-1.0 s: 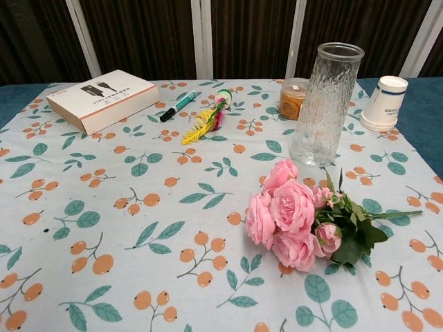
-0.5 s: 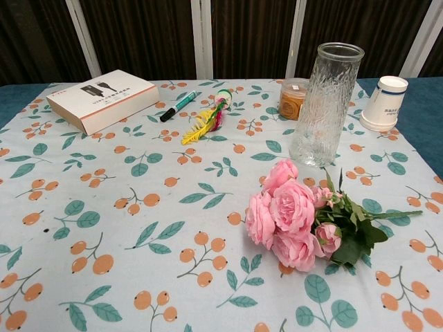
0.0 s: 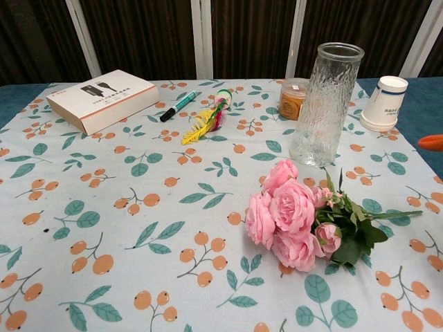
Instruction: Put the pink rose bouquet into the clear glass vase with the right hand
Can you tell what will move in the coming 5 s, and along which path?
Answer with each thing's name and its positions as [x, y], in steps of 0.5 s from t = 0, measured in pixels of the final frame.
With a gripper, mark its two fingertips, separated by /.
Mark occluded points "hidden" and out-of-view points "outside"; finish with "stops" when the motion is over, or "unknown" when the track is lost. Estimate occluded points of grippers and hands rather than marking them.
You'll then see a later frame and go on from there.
pink rose bouquet: [318, 219] [318, 219] [314, 221] [309, 212] [336, 105] [429, 2] [428, 12] [370, 11] [340, 9] [358, 6] [363, 8]
orange-tipped robot gripper: [419, 143]/[442, 232] [324, 167]/[366, 259] [283, 174]/[311, 254] [285, 178]/[299, 233] [325, 77]/[324, 133] outside outside outside outside outside outside

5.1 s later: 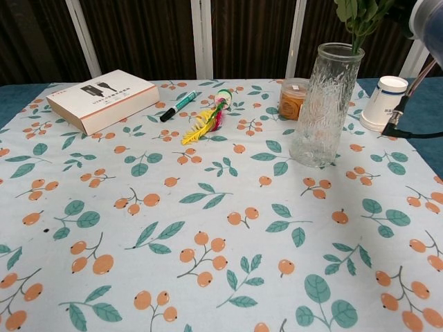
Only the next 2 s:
pink rose bouquet: [363, 8] [347, 15] [349, 21] [354, 27] [357, 28]
orange-tipped robot gripper: outside outside [356, 3]/[336, 5] [390, 16]/[361, 37] [432, 26]/[418, 82]

